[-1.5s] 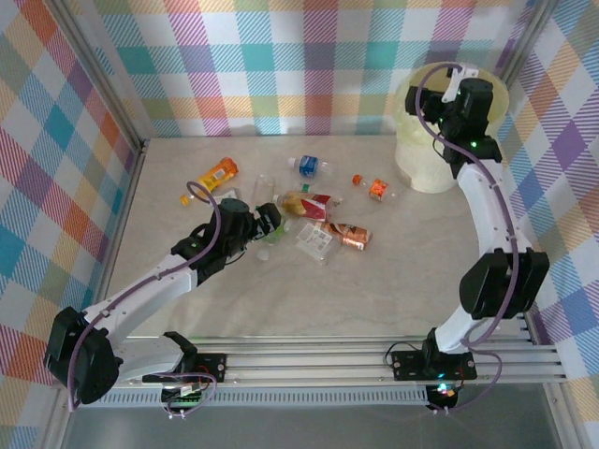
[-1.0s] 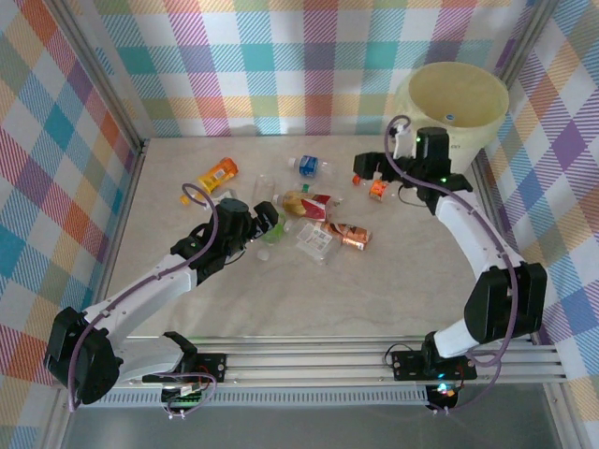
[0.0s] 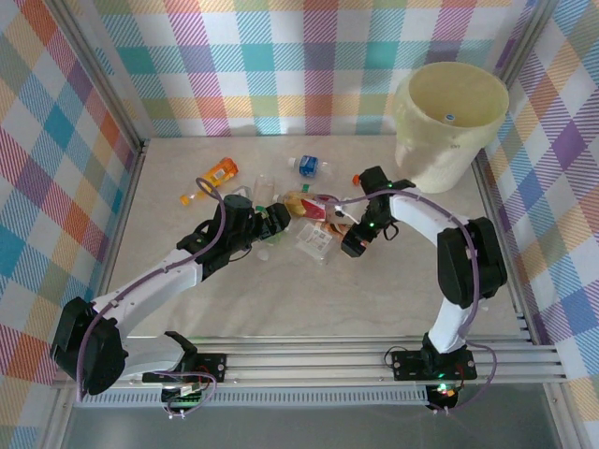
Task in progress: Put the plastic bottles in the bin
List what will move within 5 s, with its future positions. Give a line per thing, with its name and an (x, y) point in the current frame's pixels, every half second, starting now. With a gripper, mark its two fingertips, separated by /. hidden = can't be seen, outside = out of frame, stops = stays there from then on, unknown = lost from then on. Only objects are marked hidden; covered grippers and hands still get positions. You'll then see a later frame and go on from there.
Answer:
brown-label bottle: (345, 234) (344, 234) (343, 234) (342, 231) (341, 217) (360, 175) (392, 115) (414, 98) (429, 110) (444, 122) (444, 122)
robot's left gripper: (256, 225)/(283, 212) (257, 225)/(284, 213) (258, 225)/(285, 212) (260, 223)/(286, 210) (266, 221)/(292, 209) (275, 210)/(299, 201) (277, 208)/(300, 199) (271, 207)/(295, 198) (266, 209)/(289, 199) (264, 210)/(288, 200) (255, 217)/(281, 205)
robot's right gripper: (348, 249)/(364, 227) (349, 251)/(357, 227) (350, 249)/(356, 229) (351, 246)/(357, 232) (348, 239)/(358, 225) (339, 209)/(353, 200) (367, 135)/(382, 136) (421, 82)/(428, 94) (444, 73)/(445, 95) (449, 66)/(448, 100) (450, 68)/(451, 102)

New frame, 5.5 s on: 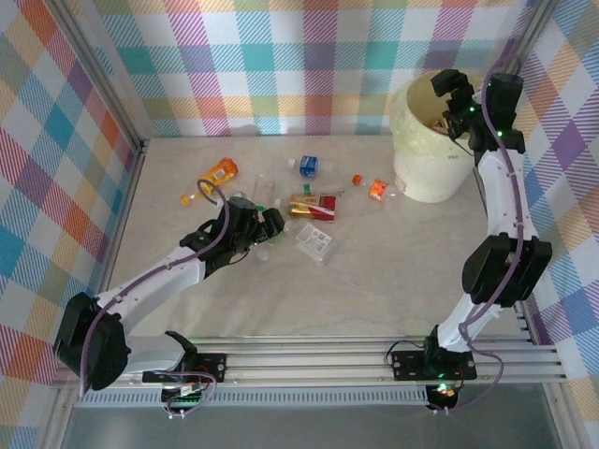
lime-green-label bottle: (273, 231) (273, 231) (273, 231) (274, 231) (274, 229) (277, 215) (285, 190) (305, 188) (310, 187) (319, 181) (367, 143)
robot's left gripper: (246, 232)/(275, 218) (248, 235)/(280, 228) (252, 238)/(281, 239) (261, 233)/(284, 235) (259, 242)/(279, 245) (263, 221)/(281, 222) (278, 204)/(295, 207) (298, 196)/(314, 204) (305, 192)/(321, 200) (298, 189)/(327, 202) (274, 192)/(309, 202)
robot's right gripper: (433, 81)/(443, 111) (387, 97)/(411, 111) (379, 121)/(405, 128) (379, 133)/(406, 135) (378, 132)/(405, 132) (373, 143)/(400, 143) (344, 155)/(368, 153) (315, 161)/(333, 160) (308, 171)/(320, 173) (313, 170)/(324, 171) (366, 126)/(382, 127)

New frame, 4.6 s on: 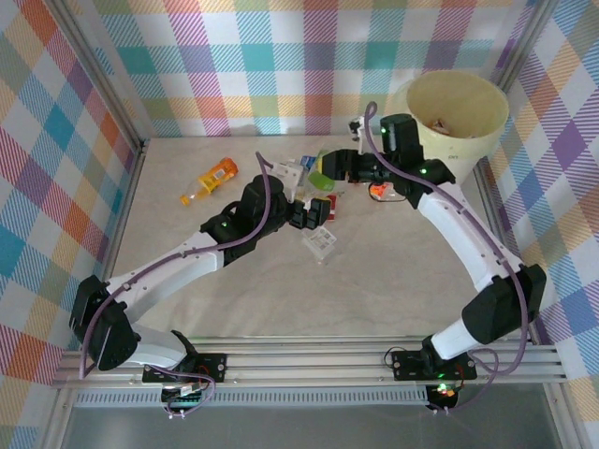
lime-green-label bottle: (321, 180) (378, 134) (436, 89) hidden hidden hidden hidden hidden hidden hidden hidden
robot's left gripper: (293, 188)/(326, 201) (266, 195)/(301, 202) (241, 203)/(277, 203) (232, 211)/(267, 207) (232, 214)/(266, 209) (232, 218)/(266, 211) (228, 219)/(262, 211) (227, 220)/(260, 210) (224, 222)/(257, 211) stops
robot's right gripper: (320, 164)/(333, 165) (381, 115)/(398, 117) (434, 62)/(454, 65) (470, 83)/(491, 87) (480, 98)/(499, 103) (473, 101)/(503, 109) (455, 98)/(493, 107) (364, 109)/(400, 101) (340, 179)/(364, 163) (356, 199)/(376, 178) (359, 204)/(379, 186)

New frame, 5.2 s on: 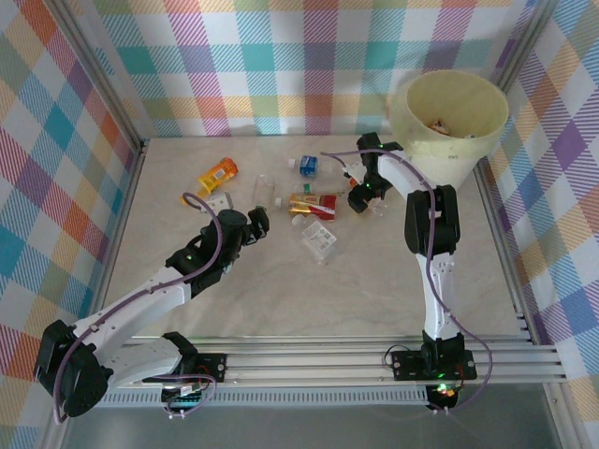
clear bottle with orange cap: (368, 196) (364, 201) (367, 191) (365, 168) (390, 129) (430, 100) (439, 111) (448, 122) (453, 129) stops
robot's left gripper: (223, 223)/(256, 212) (223, 223)/(256, 211) (241, 217)/(273, 211) (270, 215)/(298, 213) (270, 213)/(299, 211) (264, 211)/(293, 208) (257, 214)/(287, 211) (249, 216)/(279, 210) (246, 217)/(277, 210) (244, 223)/(275, 216) (237, 221)/(270, 212)
robot's right gripper: (360, 208)/(377, 192) (362, 213)/(373, 203) (363, 201)/(375, 191) (355, 179)/(370, 174) (371, 128)/(388, 126) (435, 94)/(449, 101) (463, 83)/(477, 92) (464, 92)/(490, 99) (455, 95)/(485, 103) (442, 93)/(477, 102) (388, 117)/(420, 117)

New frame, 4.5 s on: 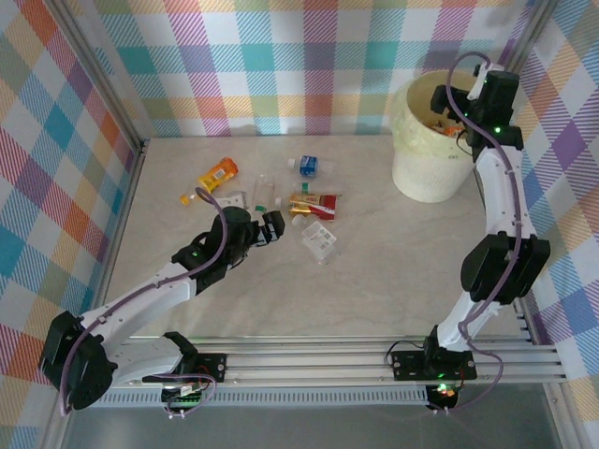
orange juice bottle: (212, 180) (212, 180) (212, 180) (212, 180) (214, 181) (217, 181) (212, 184) (208, 187) (237, 185) (289, 190) (314, 192)
robot's left gripper: (244, 223)/(275, 216) (237, 221)/(269, 212) (214, 202)/(247, 191) (191, 179)/(223, 176) (183, 172)/(213, 178) (201, 190)/(222, 195) (203, 200)/(220, 202) (204, 203)/(222, 200) (241, 200)/(255, 197) (293, 204)/(305, 205) (319, 206)/(329, 209)
robot's right gripper: (441, 93)/(476, 102) (386, 117)/(419, 117) (336, 164)/(363, 156) (334, 176)/(362, 172) (348, 188)/(378, 187) (354, 188)/(385, 188) (353, 184)/(384, 188) (349, 181)/(378, 186) (341, 178)/(366, 181) (321, 176)/(338, 175) (307, 178)/(320, 176)

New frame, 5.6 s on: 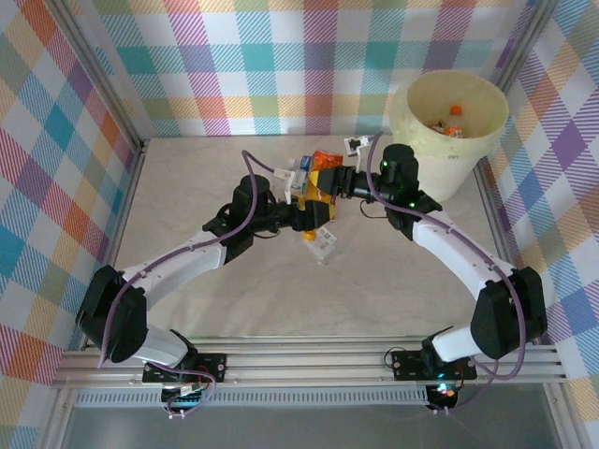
orange juice bottle: (320, 191) (339, 181) (373, 167) (416, 105) (444, 74) (452, 80) (451, 101) (438, 113) (432, 116) hidden (431, 116)
robot's left gripper: (321, 206)/(334, 209) (310, 205)/(332, 208) (282, 198)/(310, 196) (264, 206)/(294, 198) (259, 207)/(289, 198) (254, 213)/(283, 203) (250, 215)/(279, 205) (250, 216)/(279, 205) (250, 216)/(279, 205) (249, 217)/(278, 205) (243, 222)/(270, 206)
robot's right gripper: (311, 176)/(317, 175) (329, 165)/(339, 165) (367, 152)/(381, 153) (411, 95)/(428, 95) (447, 40)/(465, 40) (446, 73)/(463, 73) (448, 102)/(469, 102) (440, 99)/(471, 100) (434, 91)/(470, 95) (374, 115)/(406, 114) (315, 213)/(342, 201)

